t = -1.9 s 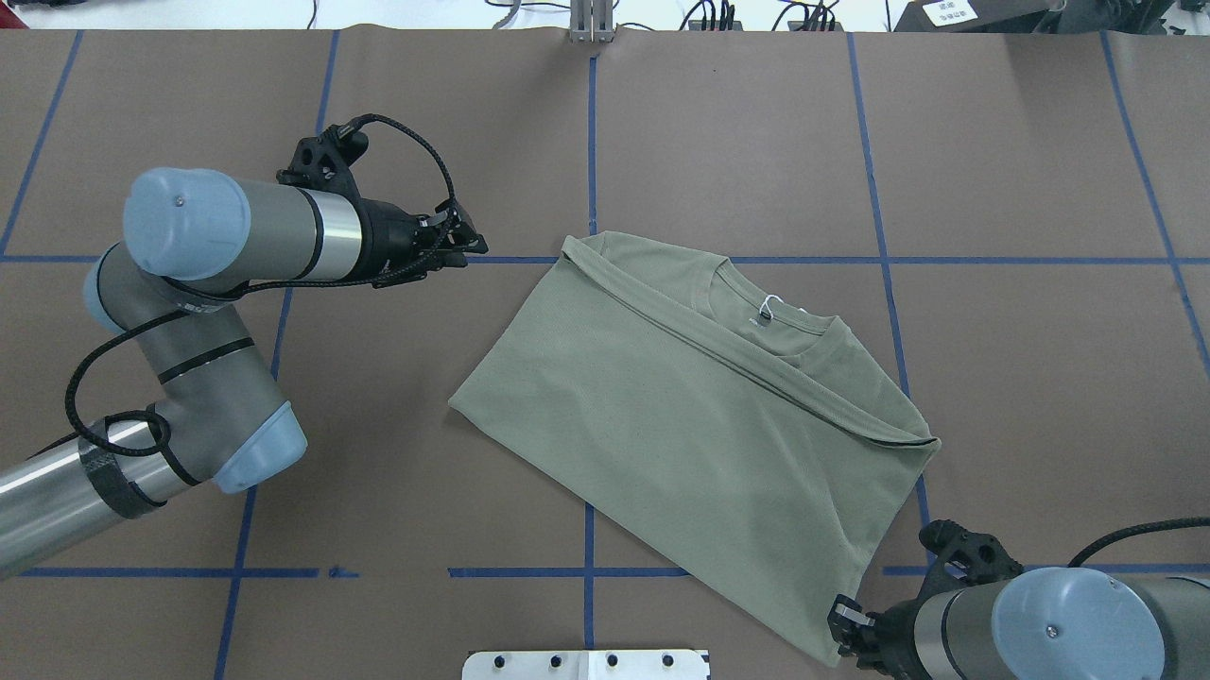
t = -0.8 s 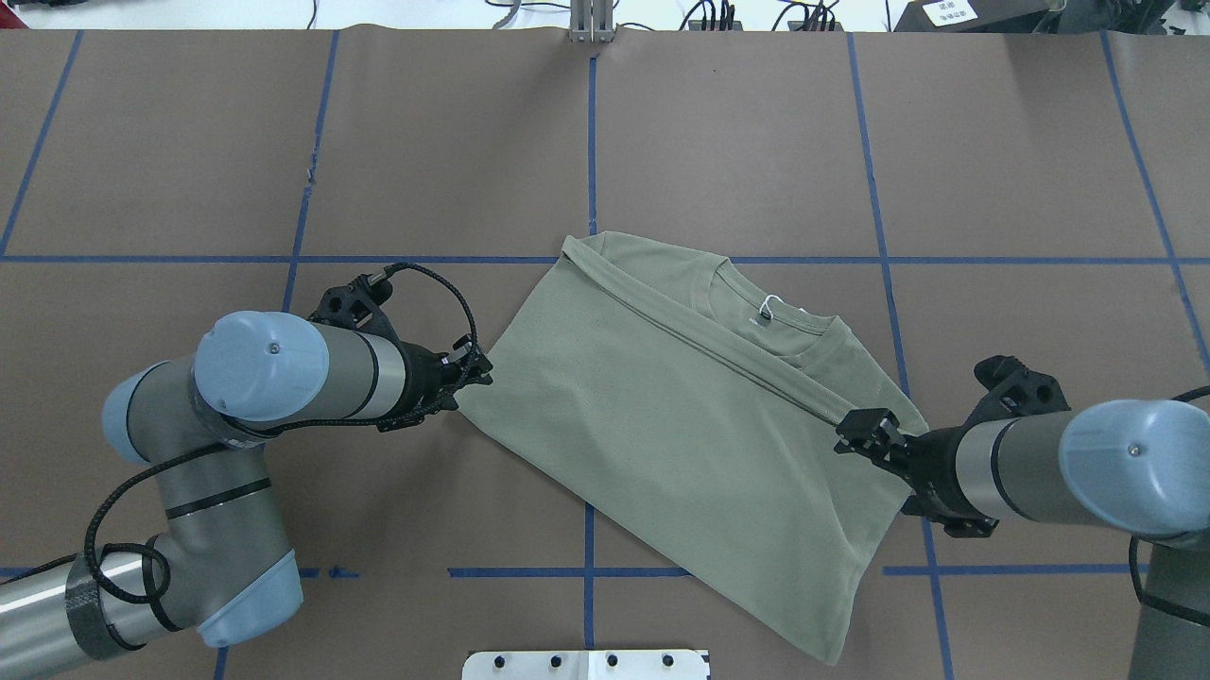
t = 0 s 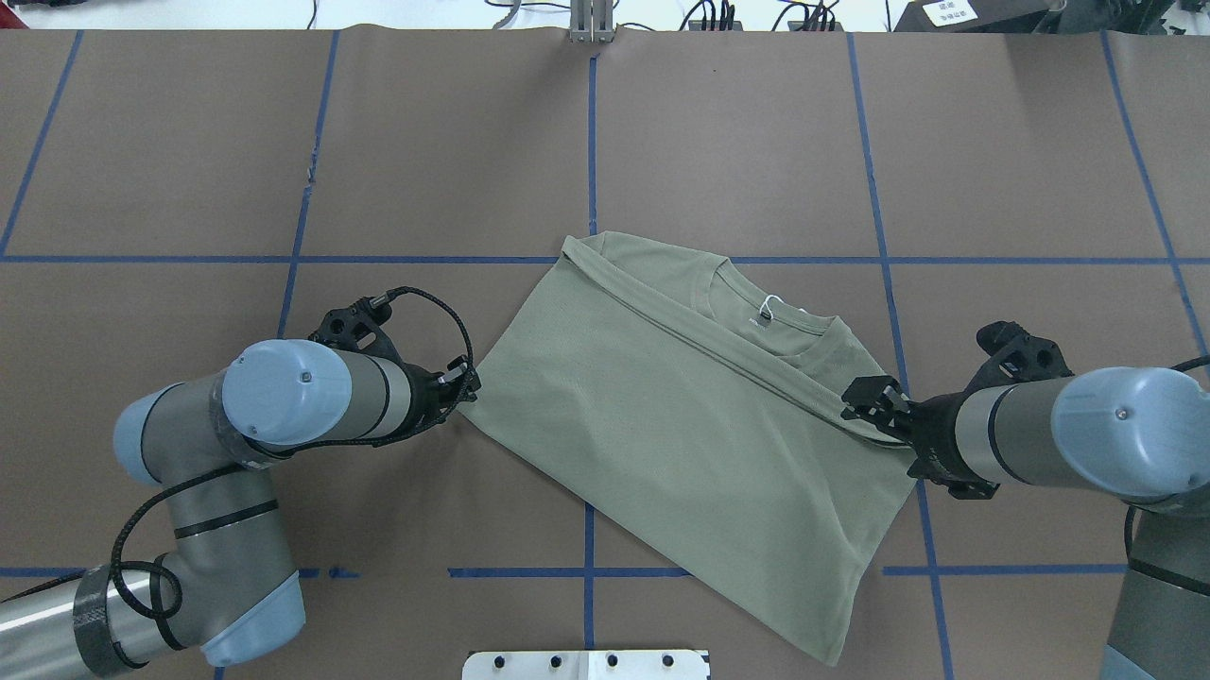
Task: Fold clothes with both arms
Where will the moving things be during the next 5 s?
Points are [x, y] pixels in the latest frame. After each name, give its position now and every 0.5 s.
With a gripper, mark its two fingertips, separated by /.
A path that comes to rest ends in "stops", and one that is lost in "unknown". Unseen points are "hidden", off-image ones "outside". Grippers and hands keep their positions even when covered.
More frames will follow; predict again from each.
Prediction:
olive green shirt: [707, 427] [707, 427] [693, 420] [649, 390] [605, 350] [561, 309] [537, 288] stops
robot's left gripper: [443, 414]/[473, 393] [447, 403]/[467, 390] [448, 379]/[449, 378] [379, 232]/[381, 232] [414, 110]/[415, 109] [425, 90]/[426, 89] [433, 85]/[437, 84] [415, 107]/[432, 100] [395, 123]/[412, 116] [386, 128]/[404, 120] [385, 128]/[403, 120]
robot's right gripper: [847, 413]/[908, 465] [847, 416]/[909, 468] [845, 418]/[906, 470] [839, 416]/[900, 468] [828, 395]/[887, 448] [799, 369]/[856, 423] [731, 350]/[787, 401] [662, 367]/[732, 394] [612, 405]/[683, 396] [597, 426]/[664, 399] [621, 436]/[684, 405]

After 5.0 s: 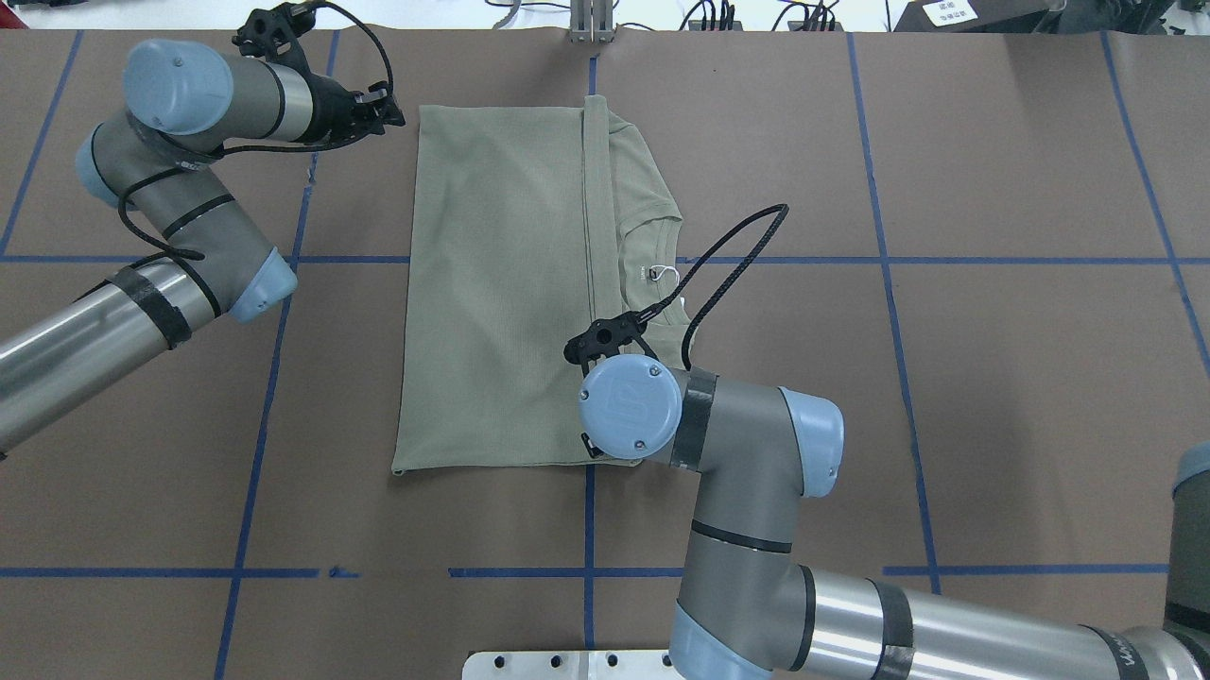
robot's right gripper: [621, 436]/[684, 405] [719, 428]/[781, 391] [685, 418]/[748, 381] [608, 383]/[672, 353] [617, 383]/[678, 354] [714, 379]/[775, 344] [680, 352]/[742, 319] [623, 279]/[685, 251] [607, 253]/[666, 229] [689, 215]/[747, 188] [687, 202]/[749, 180]

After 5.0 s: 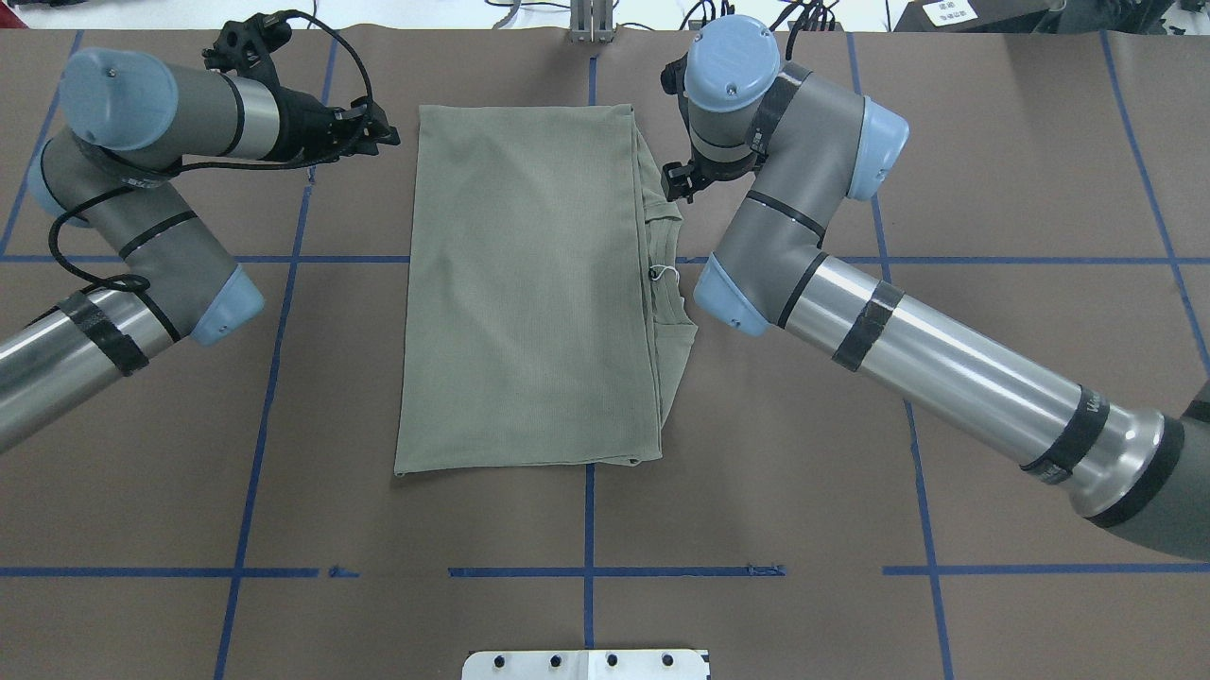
olive green shirt: [537, 289] [537, 289] [537, 289] [537, 289] [537, 289] [542, 296] [551, 308] [566, 338] [572, 361] stops
robot's left gripper: [378, 148]/[398, 138] [367, 162]/[386, 151] [361, 168]/[381, 157] [362, 170]/[382, 159] [363, 170]/[383, 159] [363, 171]/[383, 160] [374, 180]/[394, 167] [407, 275]/[427, 257] [377, 427]/[401, 407] [396, 505]/[424, 481] [422, 537]/[451, 511]
robot's right gripper: [687, 202]/[749, 180] [626, 298]/[694, 307] [606, 380]/[663, 419] [615, 413]/[663, 454] [617, 425]/[659, 459] [632, 441]/[636, 444] [653, 450]/[657, 453] [668, 519]/[672, 523] [672, 530]/[676, 533] stops

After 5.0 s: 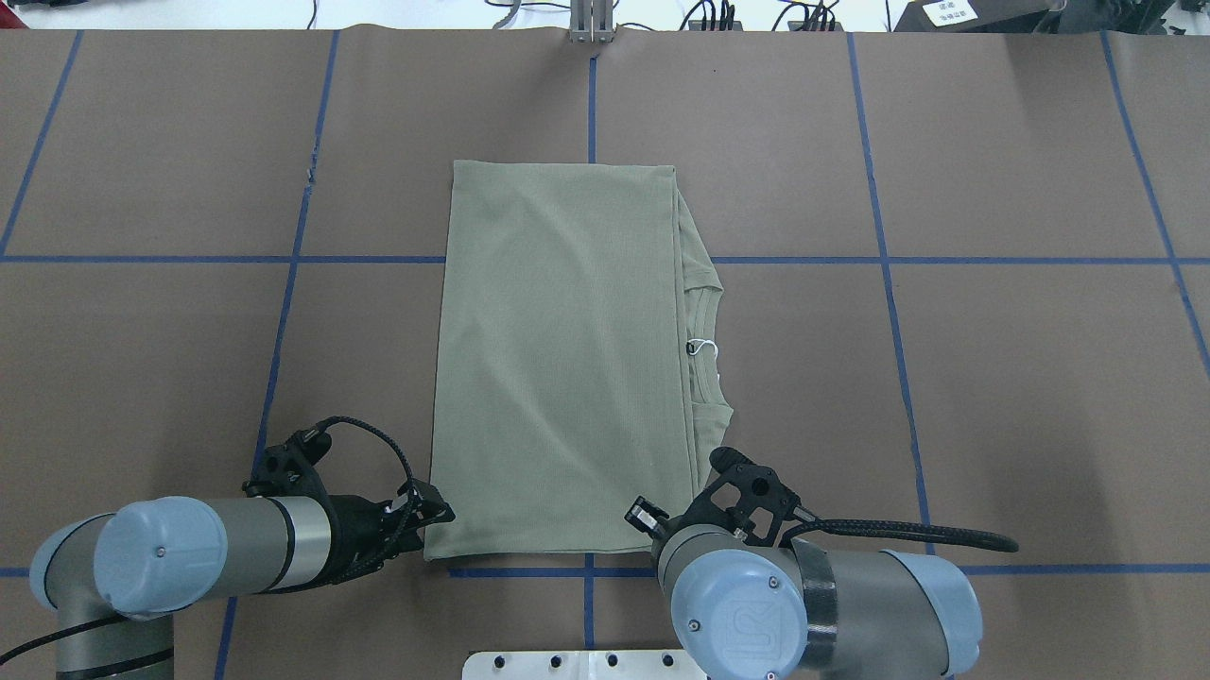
olive green shirt: [573, 363] [573, 363] [573, 363] [576, 366] [588, 377] [588, 352] [586, 319] [586, 301] [579, 288] [571, 278] [545, 257]
robot's left gripper: [422, 537]/[451, 511] [423, 553]/[453, 526] [432, 547]/[447, 534] [447, 543]/[448, 541] [469, 552]/[470, 550] [461, 490]/[462, 489] [467, 352]/[468, 351] [458, 249]/[459, 249] [451, 206]/[452, 206] [450, 195]/[451, 194] [400, 137]/[409, 132]
robot's right gripper: [670, 530]/[674, 533] [669, 530]/[673, 533] [669, 531]/[673, 534] [670, 529]/[675, 532] [700, 526]/[704, 529] [700, 426]/[704, 430] [686, 309]/[690, 312] [667, 245]/[670, 248] [664, 227]/[667, 230] [668, 213]/[682, 224] [706, 128]/[756, 158]

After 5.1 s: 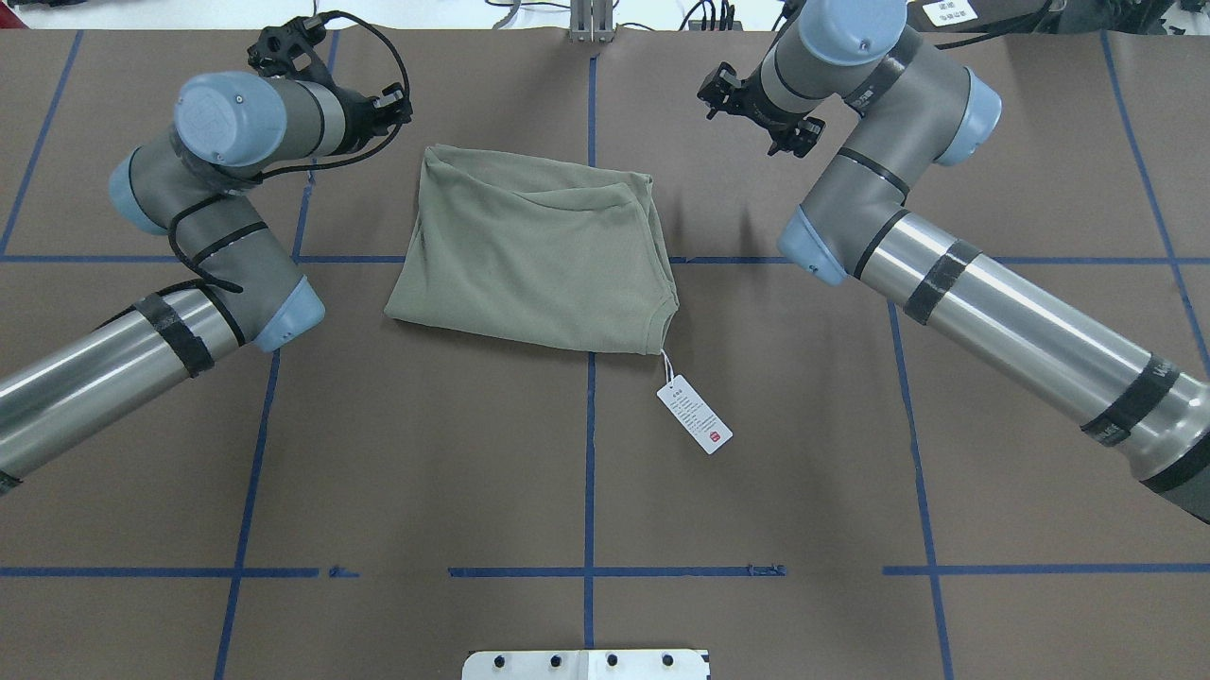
robot's left gripper: [389, 127]/[406, 118] [326, 117]/[378, 93] [154, 86]/[218, 91] outside outside outside outside outside outside outside outside
robot's right gripper: [712, 117]/[767, 150] [773, 109]/[832, 137] [956, 106]/[1022, 116] [1154, 153]/outside outside outside outside outside outside stops

